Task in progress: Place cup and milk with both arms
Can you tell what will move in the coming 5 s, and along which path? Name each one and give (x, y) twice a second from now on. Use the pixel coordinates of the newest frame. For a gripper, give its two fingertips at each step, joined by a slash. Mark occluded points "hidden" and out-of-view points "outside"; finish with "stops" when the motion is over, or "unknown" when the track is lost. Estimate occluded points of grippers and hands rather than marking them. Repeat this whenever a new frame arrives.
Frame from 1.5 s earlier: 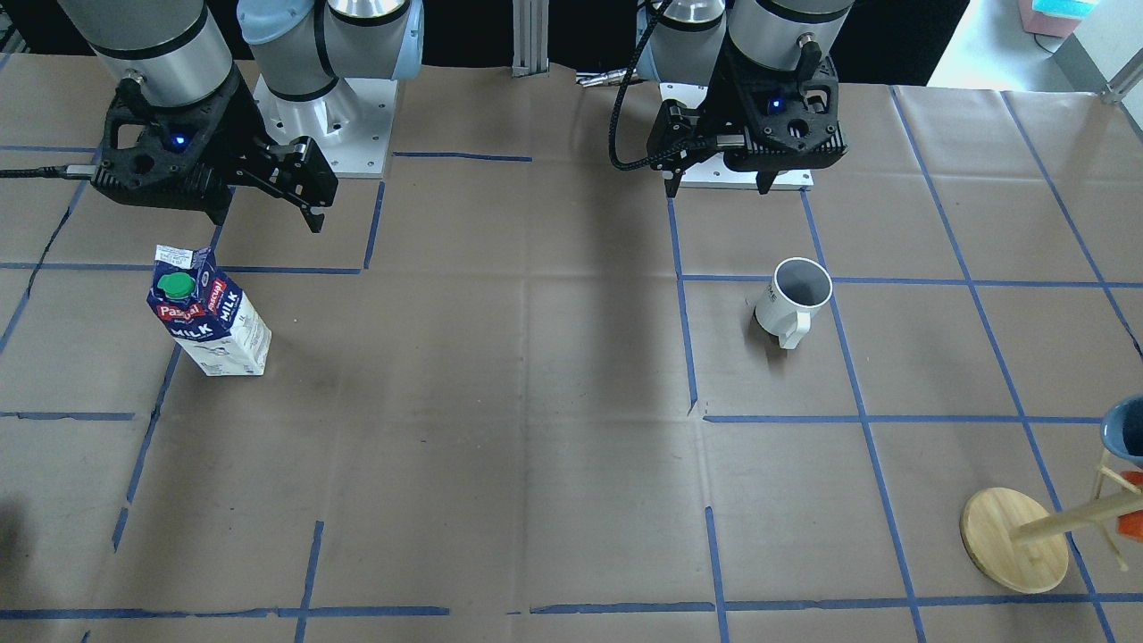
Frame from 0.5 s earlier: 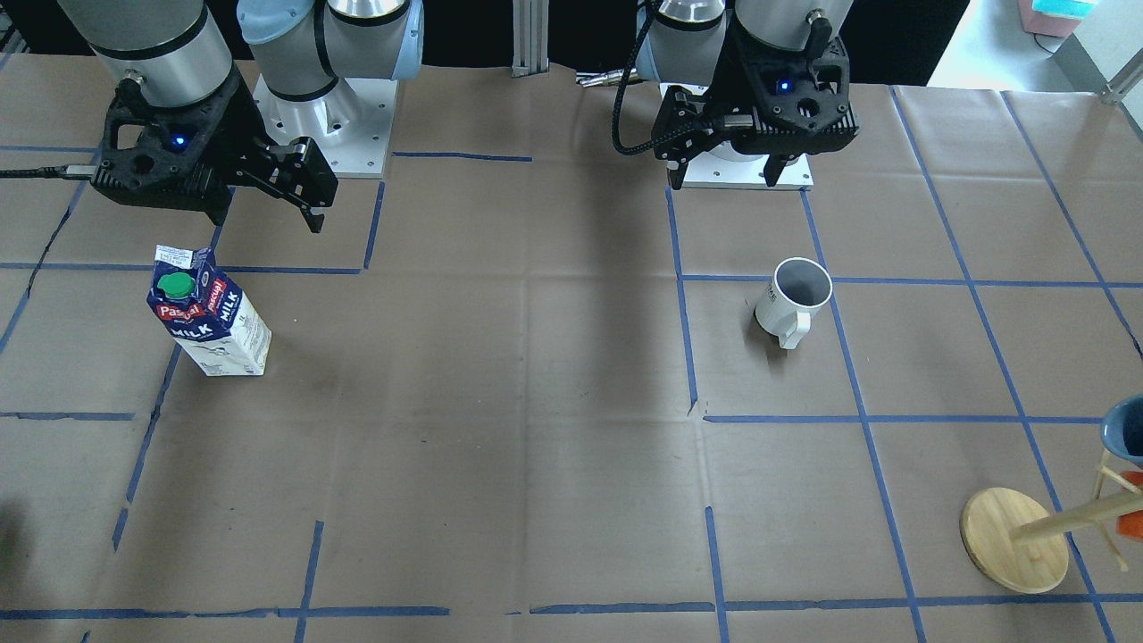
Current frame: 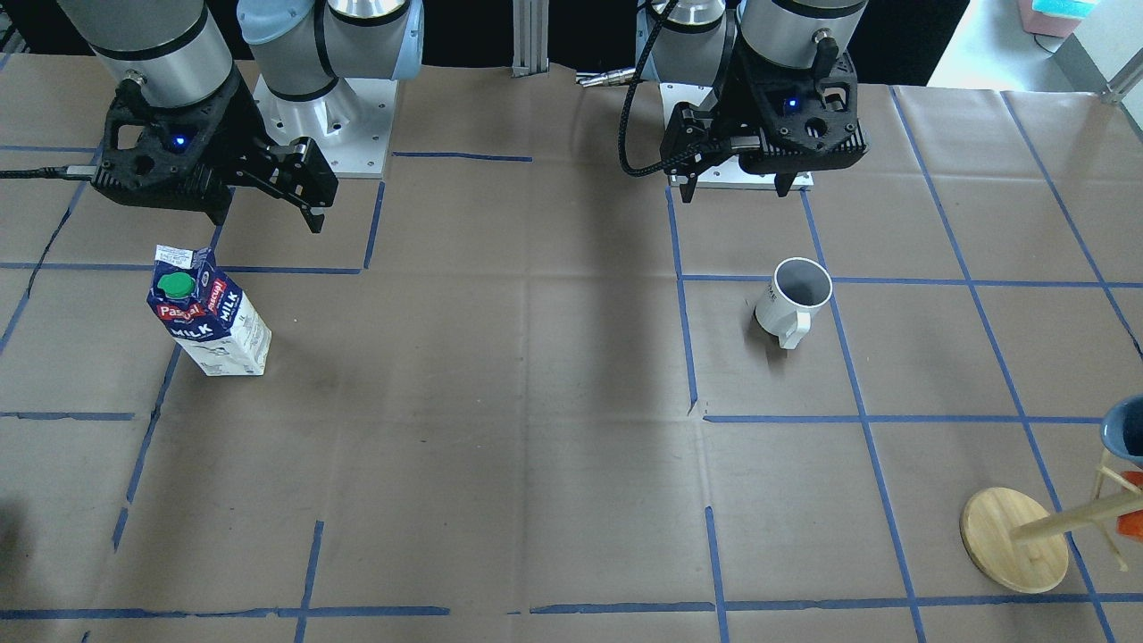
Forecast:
white mug: (793, 302) (793, 302) (793, 302) (793, 302) (792, 302) (791, 302) (789, 304) (783, 311) (772, 325) (724, 360) (664, 402)
robot's left gripper: (769, 195)/(684, 199) (781, 214)/(698, 217) (840, 239)/(765, 232) (869, 259)/(806, 253) (851, 279)/(794, 271) (842, 292)/(787, 285) (835, 304)/(793, 299) (813, 304)/(810, 303) (810, 316)/(807, 316) (736, 355)/(733, 355) (661, 409)/(658, 409)
robot's right gripper: (316, 226)/(227, 217) (316, 226)/(227, 217) (311, 229)/(222, 221) (284, 237)/(195, 229) (282, 227)/(192, 218) (297, 214)/(207, 207) (302, 184)/(212, 177) (308, 178)/(220, 169) stops

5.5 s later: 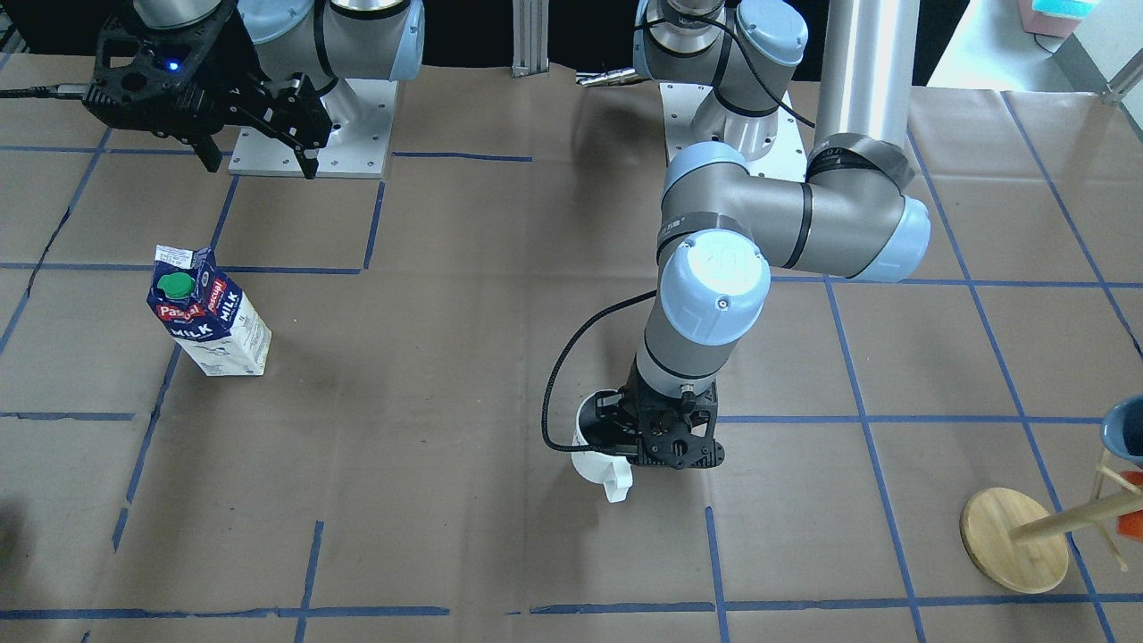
white mug: (604, 443) (570, 478) (539, 511) stops
robot's left gripper: (630, 441)/(627, 441) (596, 477)/(593, 477) (576, 505)/(565, 504) (609, 495)/(544, 490) (702, 389)/(618, 381) (800, 197)/(710, 188) (825, 107)/(736, 99) (828, 93)/(739, 87) stops
robot's right gripper: (310, 174)/(221, 166) (310, 175)/(221, 167) (310, 176)/(221, 168) (302, 180)/(213, 174) (230, 181)/(133, 176) (140, 171)/(42, 168) (159, 216)/(68, 214) (194, 239)/(111, 239) (211, 265)/(132, 264) (220, 284)/(144, 285) (219, 290)/(147, 290)

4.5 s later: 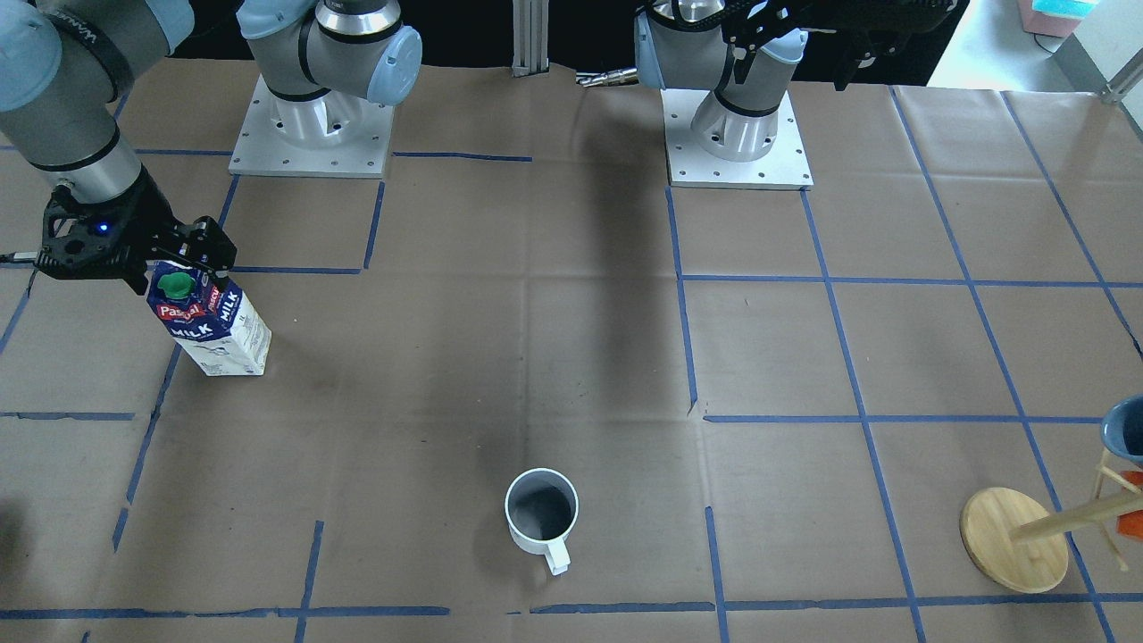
blue and white milk carton: (211, 316) (206, 317) (201, 318) (174, 297) (211, 340) (278, 411) (335, 459) (383, 483) (431, 507) (456, 518) (458, 515)
robot's right gripper: (220, 285)/(144, 286) (219, 290)/(147, 290) (200, 293)/(159, 293) (162, 264)/(115, 263) (165, 284)/(115, 283) (246, 384)/(192, 380) (375, 469)/(319, 463) (440, 536)/(388, 525) (475, 544)/(424, 536) (473, 527)/(423, 523) (483, 526)/(401, 520)

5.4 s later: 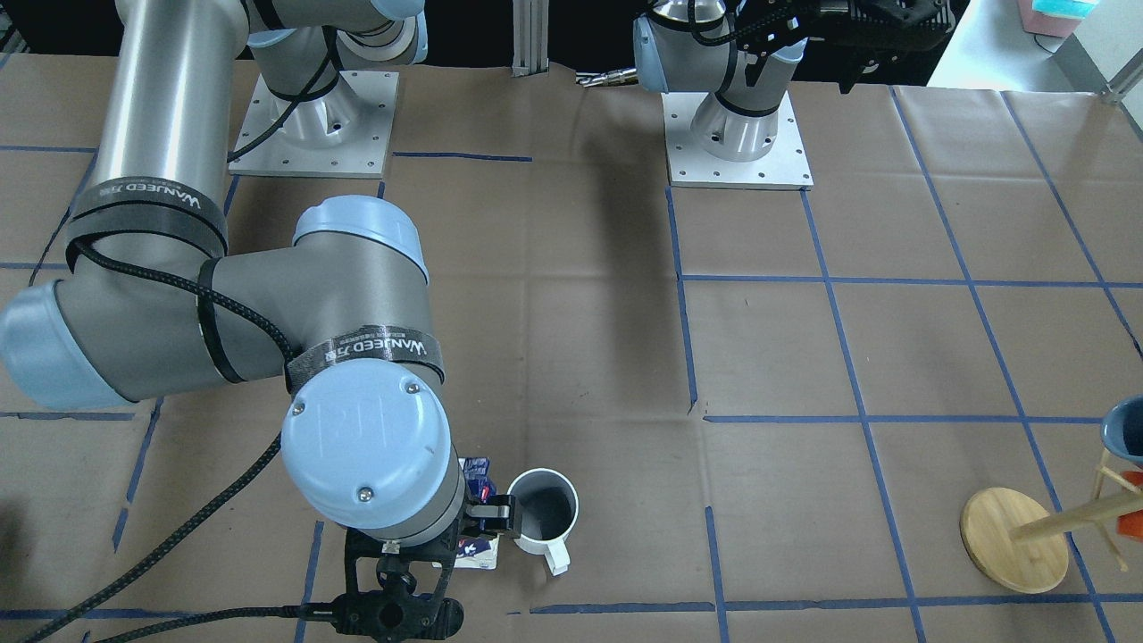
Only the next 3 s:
robot's right gripper: (471, 512)/(378, 505) (434, 406)/(331, 405) (386, 318)/(294, 315) (355, 255)/(267, 249) (341, 218)/(255, 209) (321, 219)/(236, 208) (322, 217)/(237, 206)

